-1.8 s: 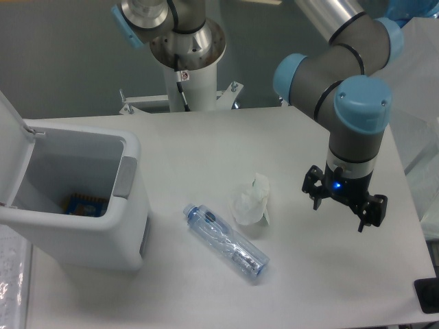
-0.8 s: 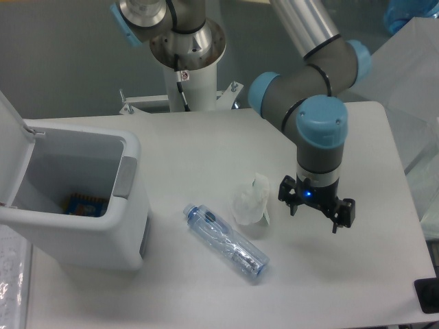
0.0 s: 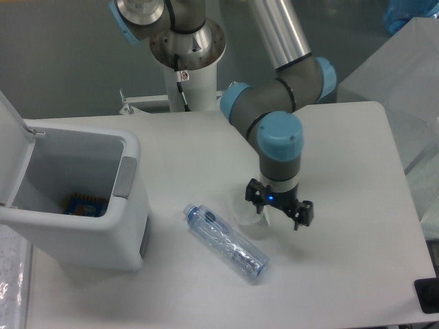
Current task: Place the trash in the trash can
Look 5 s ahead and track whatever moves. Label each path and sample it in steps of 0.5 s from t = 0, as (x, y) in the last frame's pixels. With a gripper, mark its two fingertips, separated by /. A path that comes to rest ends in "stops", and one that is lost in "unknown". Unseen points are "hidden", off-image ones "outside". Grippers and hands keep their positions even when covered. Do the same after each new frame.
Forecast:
crumpled white plastic wrapper: (251, 202) (251, 204) (249, 211) (246, 220) (237, 227) (194, 218) (142, 204) (90, 190) (82, 206) (78, 214) (78, 214)
gripper: (299, 228)/(264, 213) (268, 221)/(237, 204) (259, 213)/(259, 213) (261, 223)/(261, 223) (256, 233)/(256, 233) (226, 234)/(226, 234) (131, 183)/(131, 183) (94, 175)/(63, 158) (109, 172)/(57, 144) (238, 214)/(186, 200) (276, 248)/(230, 245)

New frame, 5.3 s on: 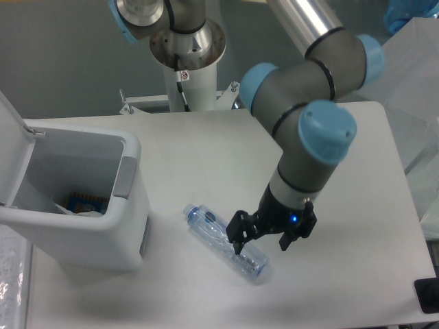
clear plastic bottle: (227, 242) (227, 242) (227, 242) (226, 242) (228, 239) (234, 238) (240, 250) (242, 278) (209, 271) (163, 242) (126, 208)
gripper: (283, 246)/(240, 249) (271, 241)/(231, 247) (271, 248)/(234, 261) (268, 255)/(233, 271) (261, 260)/(236, 272) (259, 263)/(239, 272) (266, 270)/(244, 280) (277, 294)/(250, 303) (240, 276)/(205, 278) (193, 243)/(153, 236) (154, 207)/(111, 193)

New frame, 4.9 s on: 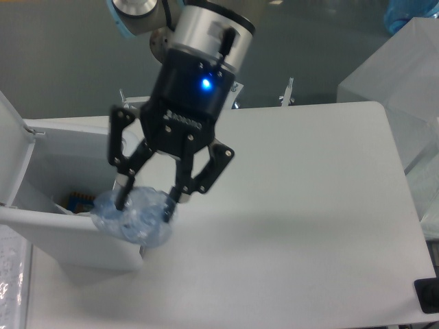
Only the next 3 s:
clear plastic bottle: (134, 216) (98, 180) (85, 157) (73, 180) (64, 197) stops
gripper: (164, 219)/(121, 206) (117, 184)/(76, 169) (104, 162)/(68, 146) (121, 163)/(66, 136) (182, 182)/(125, 160) (295, 200)/(243, 187) (328, 210)/(283, 194)

